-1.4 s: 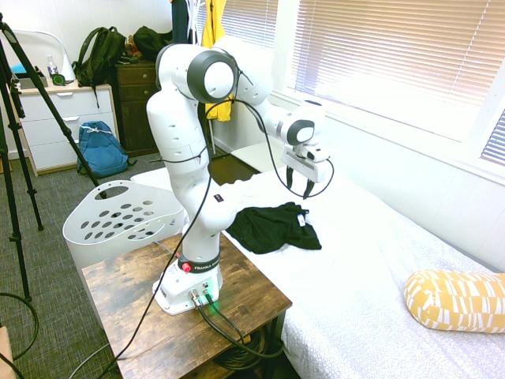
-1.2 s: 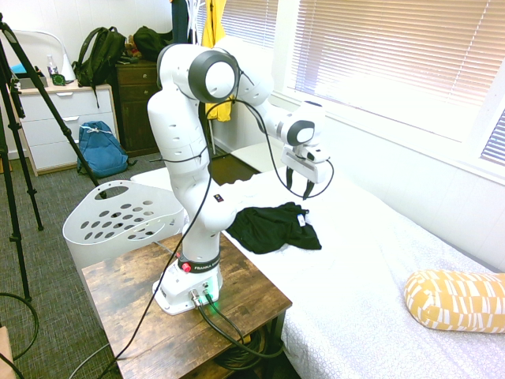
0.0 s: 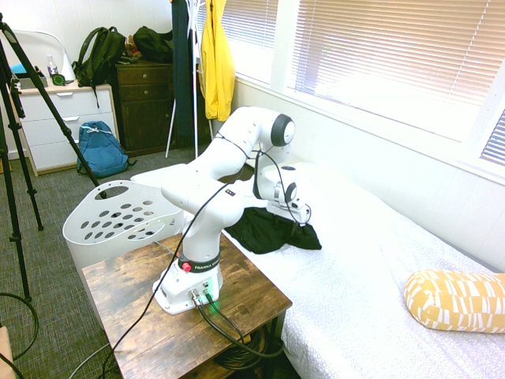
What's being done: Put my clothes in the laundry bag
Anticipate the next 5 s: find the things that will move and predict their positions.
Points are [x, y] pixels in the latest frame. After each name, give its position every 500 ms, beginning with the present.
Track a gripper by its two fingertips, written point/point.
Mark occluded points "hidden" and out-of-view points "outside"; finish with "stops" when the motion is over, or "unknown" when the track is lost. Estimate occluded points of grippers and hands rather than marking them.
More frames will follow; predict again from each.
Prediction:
black shorts: [272, 227] [272, 229] [273, 230] [273, 230] [273, 230] [269, 220] [260, 198] [226, 185] [182, 176] [149, 186] [133, 199]
gripper: [292, 232]/[279, 227] [295, 242]/[282, 235] [296, 242]/[287, 236] [295, 240]/[290, 237] [291, 236]/[291, 236] [285, 204]/[285, 204] [268, 166]/[268, 166] [226, 126]/[226, 126] [189, 127]/[189, 127] [144, 142]/[144, 142] [130, 173]/[129, 173]

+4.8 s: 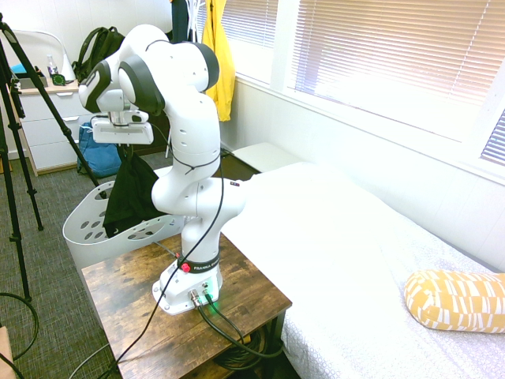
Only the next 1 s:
gripper: [131, 160]/[130, 160] [130, 182]/[130, 182] [132, 182]/[128, 181]

